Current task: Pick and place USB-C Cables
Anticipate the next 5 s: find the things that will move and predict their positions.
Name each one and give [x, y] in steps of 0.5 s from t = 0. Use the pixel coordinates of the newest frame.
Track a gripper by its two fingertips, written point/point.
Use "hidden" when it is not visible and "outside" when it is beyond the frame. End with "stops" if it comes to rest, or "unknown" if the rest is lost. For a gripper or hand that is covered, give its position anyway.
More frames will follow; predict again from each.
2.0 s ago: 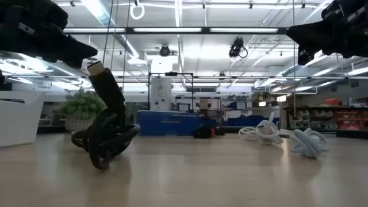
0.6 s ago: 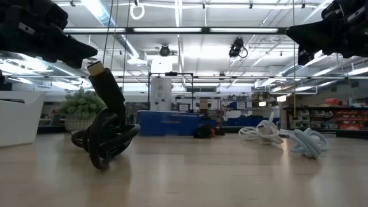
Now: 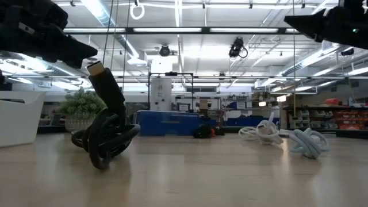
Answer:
thin white coiled cable: [262, 131] [262, 131] [262, 131] [262, 131] [262, 131] [262, 131] [246, 117] [206, 80] [167, 44] [152, 29] [154, 29]
robot's left gripper: [95, 52]/[93, 50] [95, 52]/[93, 50] [95, 51]/[93, 50] [95, 51]/[93, 50] [95, 51]/[93, 50] [95, 51]/[93, 50] [95, 51]/[93, 50] [96, 47]/[94, 45] [100, 36]/[99, 32] [105, 38]/[105, 35] [105, 37]/[105, 34]
robot's right gripper: [285, 17]/[285, 18] outside/[284, 1] [246, 38]/[245, 39] [251, 81]/[247, 81] [270, 106]/[252, 100] [278, 129]/[253, 124] [270, 139]/[254, 136] [236, 123]/[226, 119] [161, 26]/[159, 28] [151, 23]/[151, 23] [152, 18]/[151, 21]

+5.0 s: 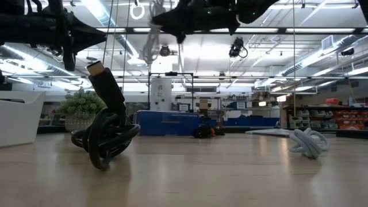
thin white coiled cable: [154, 29] [135, 21] [116, 12] [104, 9] [120, 23] [129, 30] [131, 29] [126, 28] [72, 20] [11, 18] hidden
robot's left gripper: [105, 37]/[105, 34] [105, 38]/[105, 35] [104, 26]/[103, 22] [85, 10]/[81, 5] [113, 33]/[100, 17] [134, 34]/[125, 21] [139, 37]/[136, 30] [136, 32]/[136, 31] [77, 17]/[73, 15] outside outside
robot's right gripper: [152, 18]/[151, 21] outside outside outside outside/[125, 3] [126, 6]/[128, 12] [126, 5]/[129, 10] outside/[134, 9] outside outside/[171, 10] outside/[167, 0]

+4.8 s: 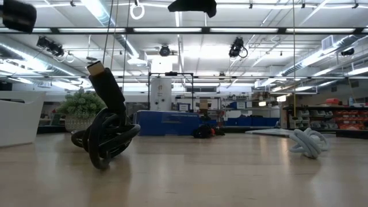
thick black coiled cable: [106, 126] [106, 126] [106, 126] [106, 126] [104, 126] [88, 109] [38, 40] [2, 39] hidden hidden [3, 86]
robot's left gripper: outside outside [59, 48]/[22, 54] [126, 74]/[79, 78] [135, 130]/[74, 145] [111, 125]/[81, 131] [57, 15]/[30, 8] outside outside outside [4, 87]/outside
robot's right gripper: outside/[169, 7] outside outside outside outside outside outside outside outside outside/[206, 9] outside/[201, 6]

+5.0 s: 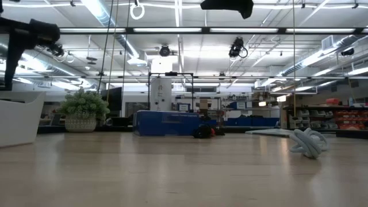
thick black coiled cable: [3, 86] [5, 86] [6, 81] [9, 84] [13, 86] [14, 86] [11, 86] [11, 86] [6, 89] [4, 89] hidden
robot's left gripper: [4, 87]/outside outside outside outside [8, 83]/outside [10, 71]/outside outside outside outside outside [9, 64]/[8, 64]
robot's right gripper: outside/[201, 6] outside/[200, 3] outside/[199, 1] outside/[199, 1] outside/[201, 5] outside/[201, 6] outside/[200, 4] outside/[200, 4] outside/[200, 5] outside/[200, 6] [221, 68]/[216, 76]

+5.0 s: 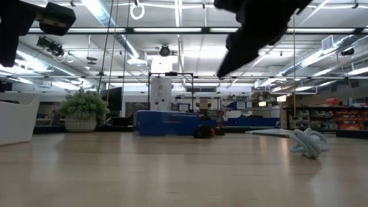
white cable with black tie: [309, 143] [309, 143] [309, 143] [306, 142] [277, 115] [168, 41] [136, 8] [132, 3] [67, 21] [4, 51] hidden
robot's left gripper: [9, 64]/[8, 64] [28, 64]/[4, 61] [29, 64]/outside [29, 64]/outside [46, 56]/[21, 53] [89, 34]/[58, 28] outside outside outside [8, 52]/outside outside
robot's right gripper: [221, 68]/[216, 76] [294, 118]/[267, 120] [318, 137]/[288, 133] [313, 141]/[305, 140] [295, 119]/[295, 119] [169, 49]/[169, 49] outside outside outside outside outside/[183, 3]

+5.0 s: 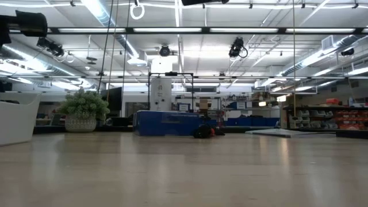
black cable with red strap: [208, 132] [208, 132] [208, 132] [208, 132] [208, 131] [209, 130] [209, 129] [144, 98] [63, 60] hidden hidden
robot's left gripper: outside [30, 62]/outside [105, 73]/[91, 78] [161, 93]/[157, 99] [195, 100]/[201, 105] [202, 120]/[209, 126] [193, 129]/[194, 130] [168, 76]/[168, 77] [71, 25]/[67, 24] outside outside
robot's right gripper: outside/[183, 3] [184, 5]/[185, 9] [198, 13]/[199, 16] [215, 40]/[216, 41] [226, 34]/[227, 35] [225, 30]/[226, 31] [223, 25]/[224, 27] [223, 23]/[224, 24] [225, 17]/[227, 19] [219, 3]/[220, 5] outside

